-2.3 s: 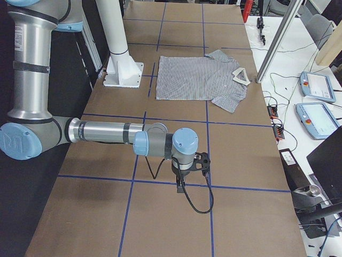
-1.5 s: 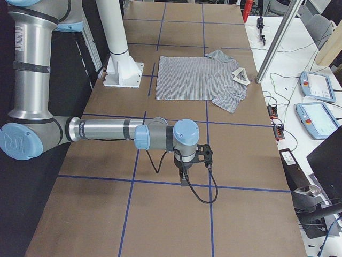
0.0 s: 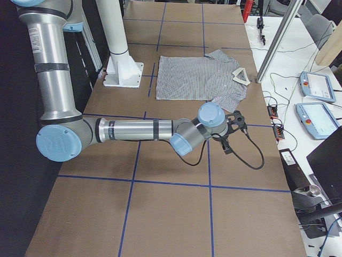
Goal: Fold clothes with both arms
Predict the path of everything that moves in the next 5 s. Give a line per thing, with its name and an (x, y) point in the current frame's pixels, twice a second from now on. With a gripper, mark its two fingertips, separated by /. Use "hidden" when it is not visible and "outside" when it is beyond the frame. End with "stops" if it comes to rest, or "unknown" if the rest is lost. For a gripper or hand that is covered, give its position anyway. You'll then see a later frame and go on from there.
robot's right gripper: (219, 133)/(227, 150) (231, 107)/(236, 122) (232, 98)/(234, 110) (231, 100)/(233, 108) (231, 103)/(233, 110) (232, 105)/(234, 112) (230, 108)/(232, 114) (230, 109)/(232, 115) (230, 110)/(231, 115) (230, 110)/(231, 114) (232, 111)/(232, 111)

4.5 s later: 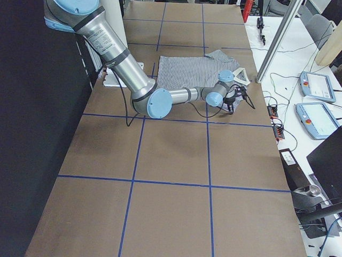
robot's left gripper: outside outside outside outside outside outside outside (219, 9)/(215, 13) (221, 30)/(220, 34) (221, 44)/(221, 48) (220, 49)/(220, 53)
robot's right gripper: (230, 110)/(231, 114) (232, 111)/(232, 111) (232, 101)/(232, 101) (228, 83)/(228, 83) (227, 79)/(227, 79) (228, 74)/(227, 77) (237, 69)/(238, 77) (244, 81)/(248, 92) (246, 94)/(251, 106) stops

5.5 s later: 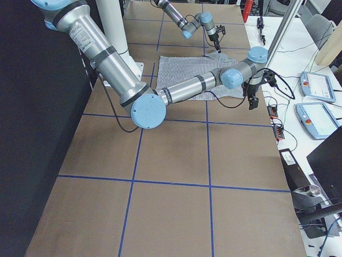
robot's left gripper: (219, 50)/(220, 54) (219, 52)/(219, 53) (222, 52)/(222, 52) (223, 57)/(223, 58) (223, 60)/(223, 62) (218, 54)/(218, 61) (204, 46)/(203, 52) (180, 46)/(179, 51) (166, 53)/(166, 57) (164, 55)/(164, 59) (163, 56)/(164, 60)
robot's right gripper: (245, 97)/(251, 109) (244, 97)/(250, 110) (244, 97)/(250, 109) (244, 97)/(249, 110) (243, 97)/(249, 109) (234, 90)/(238, 102) (205, 80)/(204, 92) (174, 81)/(171, 91) (170, 79)/(167, 90) stops

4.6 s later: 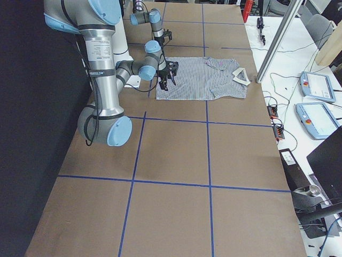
striped polo shirt: (200, 79) (200, 79) (200, 79) (200, 79) (200, 79) (200, 79) (200, 79) (200, 79) (198, 77) (192, 75) (188, 73)
robot's left gripper: (164, 56)/(164, 59) (163, 56)/(163, 60) (162, 58)/(162, 59) (162, 58)/(162, 58) (162, 58)/(162, 59) (162, 58)/(162, 59) (162, 58)/(162, 58) (162, 58)/(162, 58) (161, 58)/(161, 58) (154, 39)/(154, 39) (159, 27)/(159, 27)
robot's right gripper: (170, 80)/(167, 90) (170, 80)/(167, 90) (170, 80)/(167, 90) (168, 81)/(165, 91) (165, 89)/(162, 97) (162, 92)/(160, 99) (160, 95)/(157, 101) (159, 96)/(157, 101) (158, 96)/(158, 96) (153, 81)/(153, 81) (153, 66)/(153, 66)

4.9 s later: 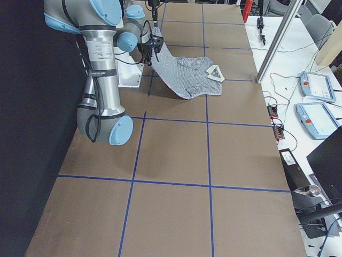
striped polo shirt: (187, 72) (196, 76) (197, 76) (199, 77) stops
robot's left gripper: (157, 27)/(157, 27) (181, 27)/(181, 27) (198, 33)/(198, 33) (207, 44)/(207, 44) (210, 50)/(210, 50) (209, 48)/(209, 52) (204, 39)/(202, 46) (190, 44)/(189, 49) (181, 53)/(182, 55) (177, 56)/(177, 59) (176, 58)/(177, 60)
robot's right gripper: (151, 66)/(151, 66) (180, 66)/(180, 66) (208, 72)/(208, 72) (221, 84)/(221, 84) (221, 90)/(221, 90) (221, 89)/(220, 94) (225, 93)/(226, 102) (225, 96)/(227, 107) stops

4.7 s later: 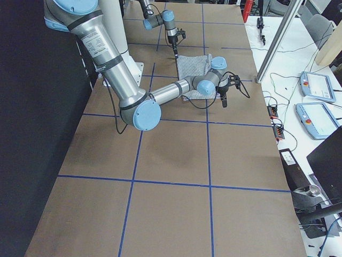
striped polo shirt: (200, 78) (200, 78) (200, 78) (200, 78) (200, 77) (202, 74) (206, 69) (213, 64) stops
robot's left gripper: (177, 57)/(177, 59) (176, 58)/(177, 60) (177, 58)/(178, 60) (177, 58)/(178, 60) (178, 59)/(178, 59) (188, 54)/(188, 54) (210, 47)/(210, 47) (226, 46)/(226, 46) (230, 38)/(229, 43) (229, 33)/(227, 41) (229, 33)/(227, 40)
robot's right gripper: (223, 96)/(225, 107) (223, 96)/(225, 107) (223, 97)/(225, 107) (222, 97)/(225, 107) (222, 97)/(225, 108) (222, 97)/(224, 108) (222, 97)/(224, 107) (223, 96)/(224, 106) (224, 85)/(224, 96) (225, 70)/(222, 79) (223, 67)/(220, 75)

